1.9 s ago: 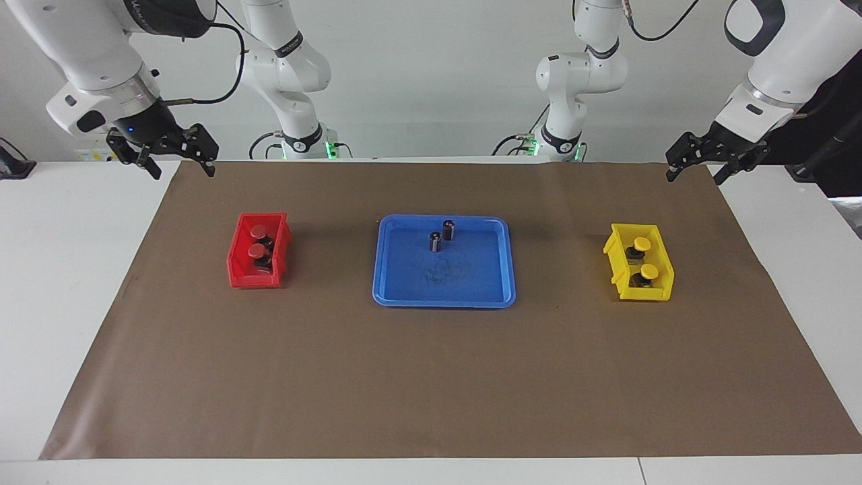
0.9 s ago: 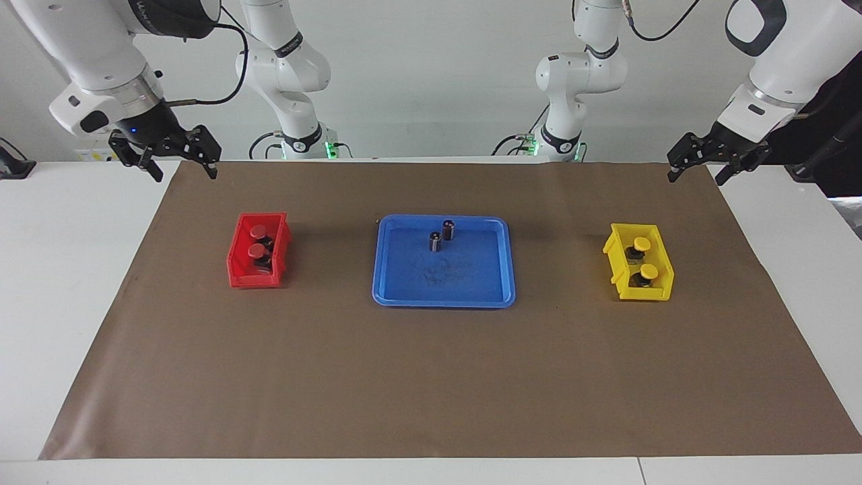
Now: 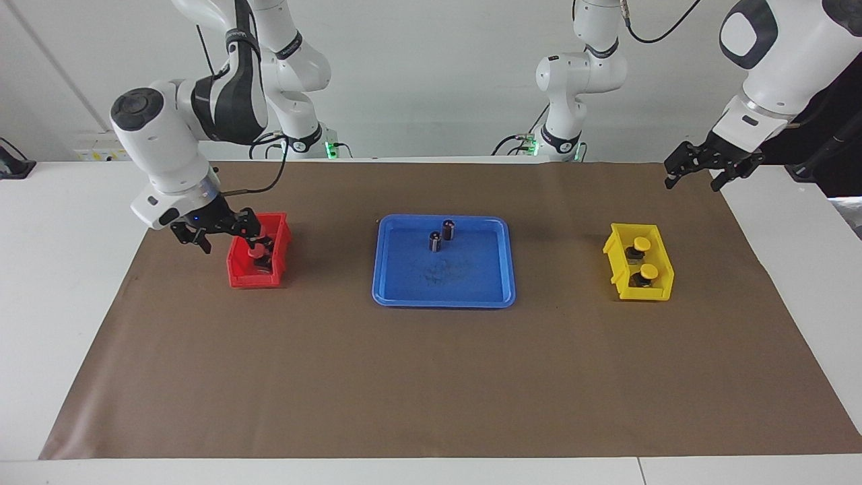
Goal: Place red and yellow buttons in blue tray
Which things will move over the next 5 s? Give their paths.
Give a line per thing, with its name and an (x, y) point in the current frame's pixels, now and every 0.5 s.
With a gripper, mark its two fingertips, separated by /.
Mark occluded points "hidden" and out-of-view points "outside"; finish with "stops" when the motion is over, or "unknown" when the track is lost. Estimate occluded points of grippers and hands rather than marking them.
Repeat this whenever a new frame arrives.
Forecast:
red push button: (260, 256) (260, 256) (260, 256) (260, 256) (260, 256) (260, 256) (260, 256) (257, 256) (286, 254) (382, 257) (425, 270)
yellow push button: (638, 249) (638, 249) (638, 249) (638, 249) (638, 249) (638, 249) (638, 249) (645, 246) (655, 231) (647, 228) (622, 229)
robot's left gripper: (672, 187)/(715, 188) (660, 207)/(698, 208) (647, 224)/(679, 224) (639, 238)/(667, 238) (635, 244)/(663, 244) (630, 247)/(657, 247) (635, 249)/(650, 249) (642, 245)/(658, 245) (663, 221)/(679, 220) (658, 221)/(674, 220) (617, 224)/(633, 221)
robot's right gripper: (210, 251)/(252, 247) (228, 256)/(259, 252) (234, 257)/(264, 253) (239, 257)/(267, 254) (241, 258)/(269, 254) (243, 258)/(270, 254) (246, 257)/(269, 254) (244, 257)/(261, 254) (237, 244)/(256, 240) (354, 252)/(373, 252) (420, 268)/(437, 268)

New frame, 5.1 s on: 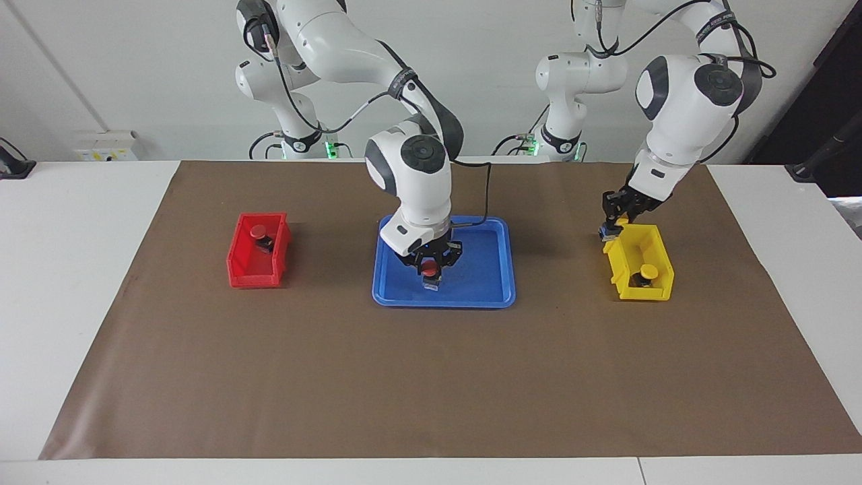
yellow push button: (613, 229) (592, 226) (554, 231) (519, 241) (495, 243) (475, 258) (468, 270) stops
robot's left gripper: (612, 224)/(628, 221) (587, 223)/(603, 219) (548, 228)/(564, 224) (513, 239)/(528, 235) (487, 241)/(502, 238) (466, 258)/(481, 255) (461, 269)/(476, 267) (459, 273)/(474, 271) (455, 273)/(476, 269) (451, 271)/(478, 267) (513, 225)/(554, 219)
robot's right gripper: (421, 272)/(438, 273) (421, 275)/(437, 275) (417, 274)/(441, 274) (362, 270)/(405, 269) (251, 242)/(292, 240) (240, 245)/(270, 243) (245, 240)/(272, 238) stops

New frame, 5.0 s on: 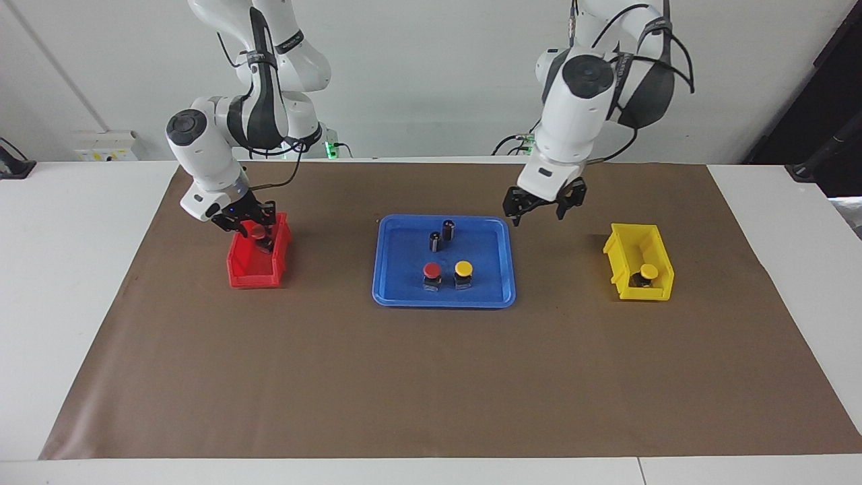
red push button: (263, 237) (261, 237) (260, 236) (257, 225) (320, 225) (380, 252) (395, 265) (400, 272) stops
yellow push button: (644, 276) (644, 276) (644, 276) (644, 276) (644, 276) (644, 276) (644, 276) (645, 275) (655, 260) (619, 248) (538, 254)
robot's left gripper: (513, 225)/(554, 219) (620, 223)/(660, 217) (636, 244)/(669, 239) (636, 258)/(661, 254) (642, 267)/(665, 263) (643, 272)/(666, 268) (640, 279)/(662, 274) (642, 278)/(657, 275) (661, 256)/(678, 252) (616, 246)/(633, 242) (524, 250)/(542, 247)
robot's right gripper: (247, 236)/(269, 232) (245, 236)/(265, 233) (251, 236)/(267, 234) (239, 219)/(257, 216) (320, 218)/(339, 217) (378, 249)/(395, 250) (384, 261)/(401, 262) (391, 267)/(407, 267) (389, 268)/(408, 269) (379, 268)/(406, 270) (300, 235)/(336, 236)

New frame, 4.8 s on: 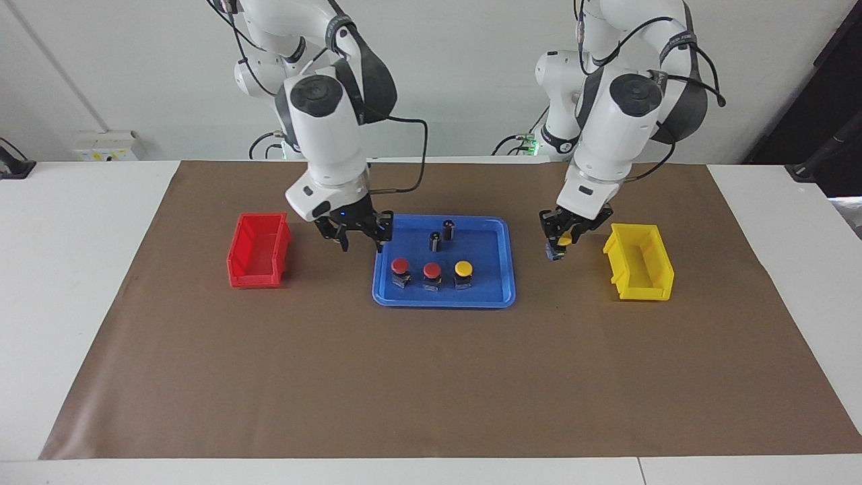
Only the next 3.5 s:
yellow push button: (559, 247) (509, 264) (493, 273) stops
robot's left gripper: (558, 245)/(575, 241) (488, 260)/(505, 258) (487, 275)/(503, 272) (488, 278)/(504, 275) (486, 278)/(506, 275) (483, 273)/(517, 267) (529, 245)/(568, 237) (652, 210)/(695, 206)
robot's right gripper: (352, 250)/(382, 252) (239, 195)/(286, 196) (155, 160)/(204, 163) (155, 163)/(203, 167) (158, 167)/(205, 171) stops

